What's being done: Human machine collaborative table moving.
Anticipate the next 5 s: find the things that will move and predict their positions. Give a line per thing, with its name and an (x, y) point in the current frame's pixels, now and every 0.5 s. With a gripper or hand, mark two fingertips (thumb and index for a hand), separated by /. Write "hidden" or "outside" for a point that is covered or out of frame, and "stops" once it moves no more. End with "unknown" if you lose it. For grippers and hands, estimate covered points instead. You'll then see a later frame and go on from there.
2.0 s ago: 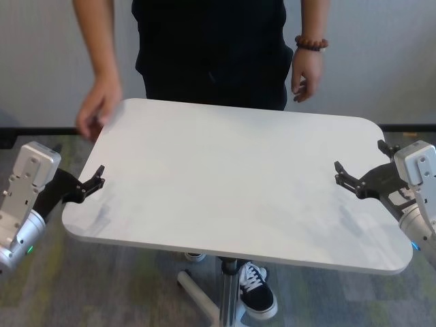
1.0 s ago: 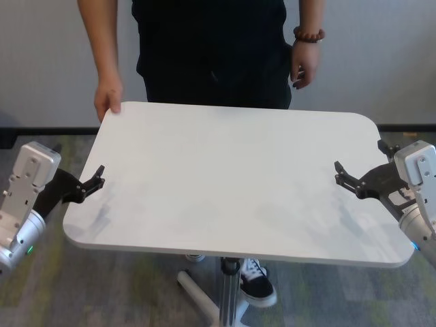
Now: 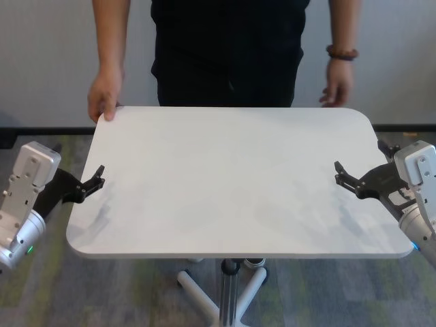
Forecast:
hand on the left: (109, 119)/(96, 123) (119, 109)/(108, 112) (132, 100)/(121, 102) (151, 100)/(135, 104) (181, 102)/(161, 109) (160, 104)/(152, 110) (114, 109)/(125, 112) (126, 113)/(133, 115) stops
hand on the right: (329, 102)/(327, 107) (341, 108)/(347, 116) (349, 111)/(360, 121) (352, 111)/(363, 121) (348, 111)/(359, 120) (356, 117)/(365, 128) (368, 125)/(378, 139) (355, 128)/(376, 137) (353, 128)/(374, 134) (353, 127)/(372, 130) (354, 127)/(372, 129)
robot's left gripper: (65, 137)/(104, 157) (65, 137)/(104, 157) (65, 137)/(104, 157) (63, 137)/(103, 157) (45, 143)/(86, 166) (19, 170)/(61, 200) (27, 206)/(64, 243) (48, 234)/(77, 272) (59, 237)/(84, 274) (63, 234)/(89, 272) (71, 231)/(95, 269)
robot's right gripper: (333, 156)/(372, 138) (333, 156)/(372, 138) (333, 156)/(372, 138) (332, 157)/(371, 138) (316, 167)/(355, 144) (297, 206)/(335, 176) (299, 264)/(333, 229) (317, 298)/(348, 262) (326, 303)/(354, 267) (321, 295)/(349, 260) (320, 294)/(349, 259)

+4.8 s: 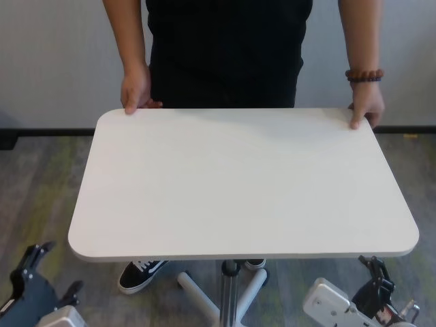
hand on the left: (129, 113)/(135, 115) (128, 112)/(134, 115) (128, 112)/(134, 115) (128, 112)/(134, 115) (128, 112)/(134, 115) (129, 112)/(135, 115) (128, 113)/(134, 115) (127, 114)/(133, 116) (128, 113)/(134, 115) (142, 105)/(149, 100) outside
robot's left gripper: (66, 232)/(92, 269) (84, 233)/(104, 271) (106, 238)/(120, 276) (123, 238)/(134, 276) (137, 235)/(146, 272) (147, 230)/(156, 267) (144, 229)/(153, 265) (140, 226)/(149, 262) (138, 221)/(148, 256) (142, 218)/(150, 252) (141, 215)/(148, 250)
robot's right gripper: (320, 293)/(349, 259) (320, 294)/(349, 259) (321, 295)/(349, 259) (321, 295)/(349, 259) (321, 295)/(349, 259) (321, 293)/(349, 258) (320, 285)/(344, 248) (319, 274)/(340, 237) (319, 264)/(340, 228) (320, 257)/(341, 222) (320, 253)/(340, 218)

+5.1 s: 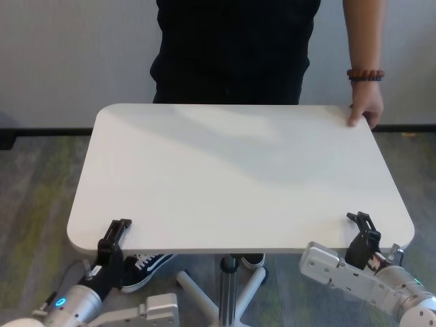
hand on the left: outside outside outside outside outside (104, 127)/(84, 138) (104, 129)/(84, 136) (104, 129)/(84, 137) (104, 128)/(85, 137) (112, 128)/(85, 136) (109, 132)/(76, 148)
robot's left gripper: (141, 215)/(147, 251) (143, 218)/(146, 255) (152, 219)/(154, 256) (158, 217)/(160, 254) (159, 218)/(161, 255) (159, 215)/(161, 253) (159, 212)/(161, 249) (159, 212)/(161, 250) (159, 216)/(161, 254) stops
robot's right gripper: (319, 253)/(339, 217) (317, 252)/(336, 217) (317, 253)/(335, 217) (318, 252)/(336, 216) (318, 249)/(335, 213) (319, 243)/(336, 207) (320, 238)/(336, 202) (320, 238)/(337, 202) (320, 239)/(337, 203) stops

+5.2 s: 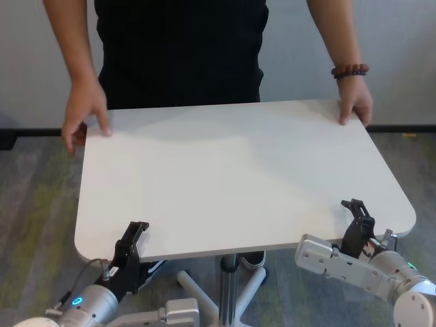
hand on the left: (108, 134)/(72, 154) (102, 143)/(82, 151) (102, 142)/(82, 151) (102, 142)/(82, 151) (102, 143)/(82, 150) (102, 143)/(82, 150) (98, 149)/(82, 155) (96, 154)/(81, 157) (97, 155)/(82, 157) (97, 155)/(82, 157) (95, 152)/(80, 153)
hand on the right: (343, 124)/(365, 126) (352, 130)/(367, 130) (352, 130)/(368, 130) (352, 129)/(368, 131) (352, 130)/(368, 131) (352, 131)/(367, 131) (355, 134)/(369, 133) (357, 137)/(370, 134) stops
robot's left gripper: (158, 218)/(161, 256) (158, 218)/(161, 256) (158, 218)/(161, 256) (158, 219)/(161, 255) (159, 223)/(161, 250) (159, 227)/(161, 246) (159, 229)/(160, 245) (159, 230)/(160, 244) (159, 230)/(160, 244) (159, 230)/(161, 245) (158, 224)/(160, 238)
robot's right gripper: (317, 241)/(334, 205) (318, 240)/(335, 205) (318, 240)/(335, 205) (318, 240)/(335, 205) (319, 238)/(334, 207) (322, 232)/(331, 212) (323, 230)/(331, 214) stops

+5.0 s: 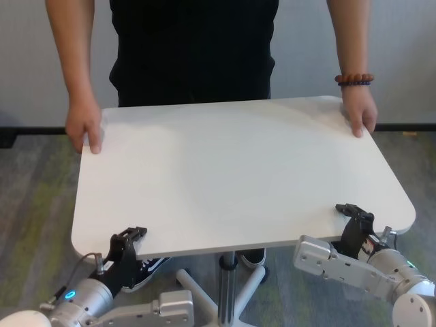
white wheeled table: (238, 185) (240, 178) (247, 169) (252, 161) (254, 153) (256, 146) (255, 142) (255, 141) (255, 142) (253, 142) (251, 143)
hand on the left: (95, 152)/(80, 153) (98, 138)/(81, 140) (106, 126)/(91, 127) (114, 114)/(97, 115) (119, 103)/(102, 104) (123, 93)/(106, 95) (126, 87)/(110, 89) (131, 82)/(115, 84) (134, 82)/(118, 84) (133, 84)/(118, 85) (132, 86)/(117, 86)
hand on the right: (358, 136)/(371, 132) (364, 133)/(375, 130) (378, 125)/(385, 122) (385, 115)/(390, 113) (383, 104)/(389, 102) (379, 92)/(385, 90) (375, 89)/(380, 87) (375, 91)/(382, 90) (374, 94)/(381, 93) (372, 95)/(379, 94) (369, 96)/(376, 95)
robot's left gripper: (158, 224)/(160, 238) (158, 210)/(160, 225) (163, 193)/(165, 208) (170, 177)/(171, 191) (176, 160)/(178, 174) (183, 149)/(185, 163) (188, 143)/(189, 157) (190, 137)/(191, 151) (190, 136)/(191, 150) (188, 137)/(190, 150) (185, 140)/(186, 153)
robot's right gripper: (322, 227)/(329, 211) (322, 223)/(329, 207) (325, 214)/(331, 198) (325, 201)/(331, 184) (324, 183)/(329, 166) (321, 172)/(325, 156) (315, 167)/(319, 151) (310, 167)/(314, 152) (308, 168)/(311, 153) (306, 167)/(309, 152) (304, 168)/(307, 153)

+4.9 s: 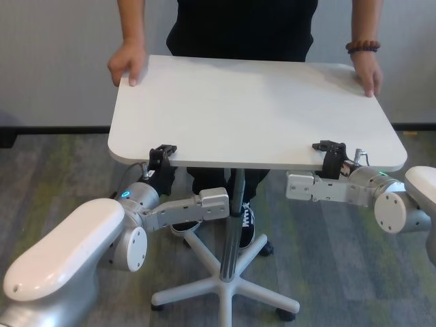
white wheeled table: (251, 142) (249, 144) (247, 145) (246, 147) (244, 147) (244, 147) (243, 147) (242, 147) (240, 147) stops
hand on the left: (132, 85)/(117, 86) (131, 87)/(116, 88) (130, 89)/(115, 90) (129, 92)/(114, 92) (127, 93)/(112, 93) (126, 93)/(111, 93) (125, 94)/(110, 94) (123, 93)/(109, 94) (122, 93)/(108, 94) (121, 96)/(107, 96) (120, 97)/(106, 97)
hand on the right: (369, 96)/(377, 95) (367, 97)/(375, 96) (365, 99)/(373, 97) (363, 100)/(372, 99) (362, 99)/(370, 98) (361, 99)/(370, 98) (360, 98)/(369, 98) (359, 98)/(368, 97) stops
robot's left gripper: (185, 139)/(187, 152) (182, 143)/(183, 156) (180, 146)/(182, 159) (181, 149)/(182, 162) (182, 150)/(183, 163) (182, 151)/(183, 164) (181, 150)/(183, 165) (180, 146)/(183, 170) (173, 149)/(176, 182) (159, 162)/(164, 198) (145, 177)/(153, 215)
robot's right gripper: (304, 168)/(307, 152) (302, 170)/(305, 155) (300, 173)/(303, 158) (298, 175)/(301, 160) (297, 175)/(300, 160) (297, 175)/(300, 160) (297, 178)/(300, 158) (296, 185)/(301, 155) (290, 195)/(295, 159) (281, 209)/(286, 172) (272, 219)/(280, 181)

